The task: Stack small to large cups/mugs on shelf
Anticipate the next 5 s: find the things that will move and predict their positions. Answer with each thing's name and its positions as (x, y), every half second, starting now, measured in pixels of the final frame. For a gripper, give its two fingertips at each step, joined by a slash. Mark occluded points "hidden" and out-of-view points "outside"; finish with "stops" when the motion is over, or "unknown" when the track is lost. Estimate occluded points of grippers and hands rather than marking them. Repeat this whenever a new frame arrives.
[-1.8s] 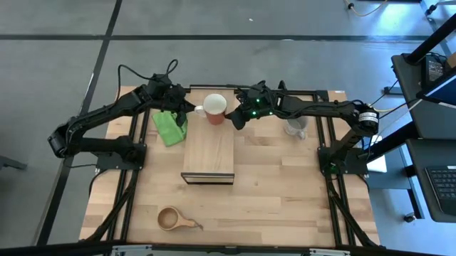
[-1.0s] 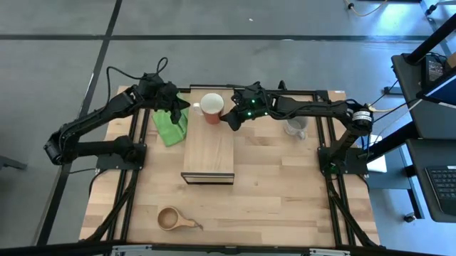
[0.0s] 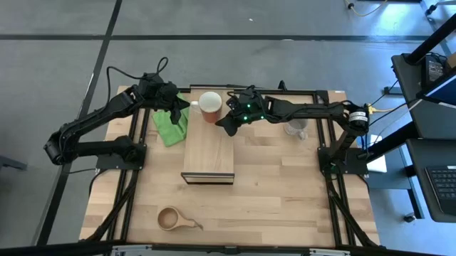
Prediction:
robot's right gripper: (215, 124)/(215, 124) (216, 119)/(216, 119) (217, 117)/(217, 117) (218, 116)/(218, 116) (219, 112)/(219, 112) (219, 113)/(219, 113) (220, 115)/(220, 115) (219, 120)/(219, 120) stops

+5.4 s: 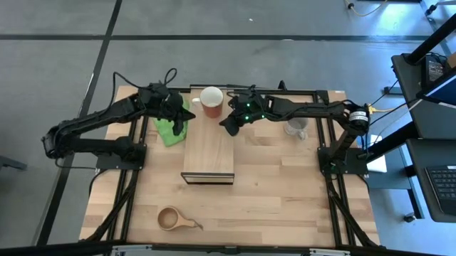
grey mug: (296, 125) (296, 125) (296, 125) (296, 124) (296, 124) (296, 124) (294, 123) (291, 123) (287, 122) stops
robot's right gripper: (219, 125)/(219, 125) (223, 125)/(223, 124) (276, 115)/(278, 114) (299, 120)/(305, 120) (301, 129)/(310, 130) (301, 129)/(308, 130) (298, 126)/(304, 127) (286, 125)/(292, 127) (280, 129)/(285, 130) (269, 128)/(274, 129) (289, 113)/(293, 113)

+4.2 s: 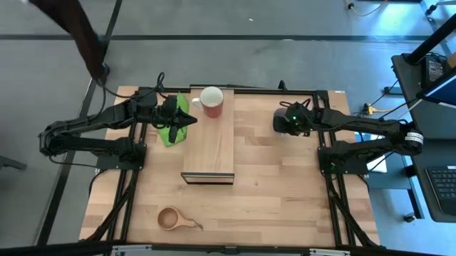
robot's right gripper: (276, 129)/(281, 130) (268, 112)/(273, 111) (291, 126)/(291, 126) (287, 135)/(287, 135) (271, 130)/(271, 130) (262, 123)/(262, 123) (281, 107)/(282, 107) (282, 103)/(282, 103) (281, 107)/(281, 107) (283, 115)/(283, 115) (288, 105)/(289, 105)

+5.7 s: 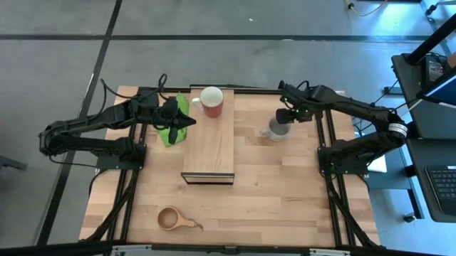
grey mug: (278, 128) (277, 129) (276, 130) (271, 128) (260, 121) (228, 123) (218, 125) (214, 128) (210, 130) stops
robot's left gripper: (196, 122)/(196, 122) (196, 124)/(196, 124) (196, 122)/(196, 123) (193, 122)/(193, 122) (176, 117)/(177, 117) (171, 120)/(171, 121) (168, 117)/(168, 118) stops
robot's right gripper: (289, 120)/(297, 120) (285, 128)/(293, 127) (286, 129)/(286, 129) (280, 125)/(281, 125) (274, 120)/(275, 120) (239, 121)/(240, 121) (230, 135)/(232, 135) (226, 134)/(227, 135) (223, 132)/(224, 132) (224, 127)/(225, 128) (218, 130)/(220, 130)

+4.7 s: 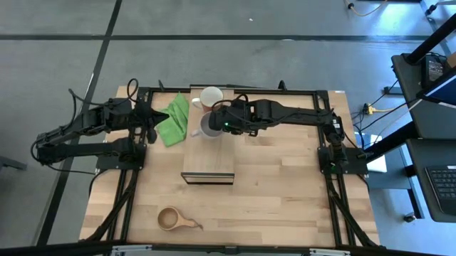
robot's left gripper: (169, 116)/(169, 116) (169, 116)/(169, 117) (169, 116)/(169, 117) (170, 118)/(170, 118) (172, 126)/(172, 127) (177, 141)/(177, 141) (190, 151)/(190, 151) (190, 143)/(190, 143) (191, 137)/(191, 137) (192, 135)/(192, 135) (198, 136)/(198, 136)
robot's right gripper: (224, 127)/(225, 128) (216, 128)/(219, 129) (218, 126)/(221, 126) (219, 126)/(222, 126) (229, 118)/(232, 118) (235, 120)/(238, 119) stops

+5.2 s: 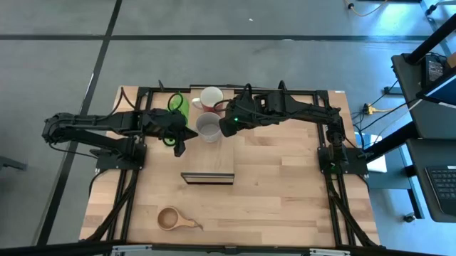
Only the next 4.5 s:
robot's left gripper: (198, 135)/(198, 135) (199, 134)/(199, 134) (191, 128)/(191, 128) (194, 124)/(194, 124) (194, 124)/(194, 124) (183, 128)/(183, 128) (163, 146)/(163, 146) (167, 162)/(167, 162) (167, 200)/(167, 200) (157, 207)/(157, 207)
robot's right gripper: (235, 122)/(238, 121) (235, 122)/(238, 120) (235, 122)/(238, 120) (235, 122)/(238, 121) (235, 122)/(238, 121) (235, 124)/(238, 123) (234, 130)/(237, 128) (234, 138)/(237, 136) (234, 148)/(237, 146) (234, 156)/(237, 154)

